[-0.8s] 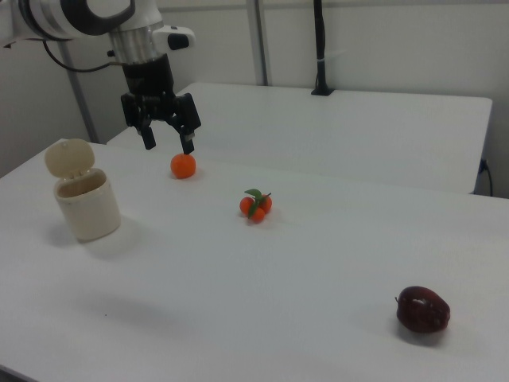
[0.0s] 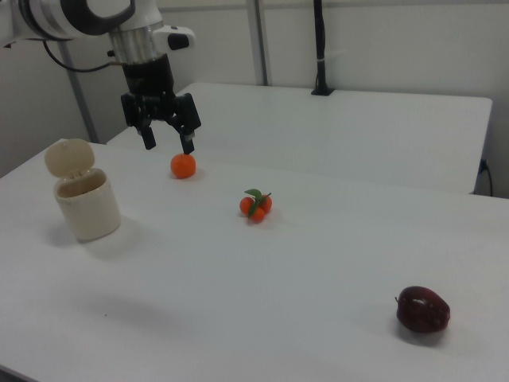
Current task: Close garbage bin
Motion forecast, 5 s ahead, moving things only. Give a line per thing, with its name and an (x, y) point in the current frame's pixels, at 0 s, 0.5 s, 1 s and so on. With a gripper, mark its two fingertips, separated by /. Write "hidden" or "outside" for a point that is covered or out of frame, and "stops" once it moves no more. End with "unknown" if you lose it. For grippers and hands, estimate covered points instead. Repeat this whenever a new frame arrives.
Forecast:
cream garbage bin lid: (70, 158) (70, 158) (70, 158) (70, 158) (70, 158) (70, 158) (70, 158) (70, 158) (71, 161) (74, 167) (77, 173)
gripper: (188, 151)/(154, 147) (187, 152)/(156, 149) (174, 156)/(171, 156) (173, 156)/(172, 156) (170, 146)/(170, 146) (125, 124)/(125, 124) (100, 116)/(99, 116) (72, 122)/(72, 122) (66, 128)/(65, 128) (63, 147)/(62, 147) (73, 160)/(72, 160)

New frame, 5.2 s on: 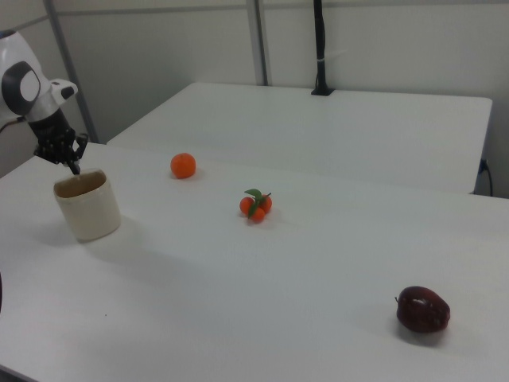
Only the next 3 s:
gripper: (78, 171)/(78, 171) (83, 186)/(83, 186) (83, 186)/(83, 186) (84, 186)/(83, 186) (115, 166)/(114, 166) (159, 145)/(158, 145) (178, 148)/(164, 146)

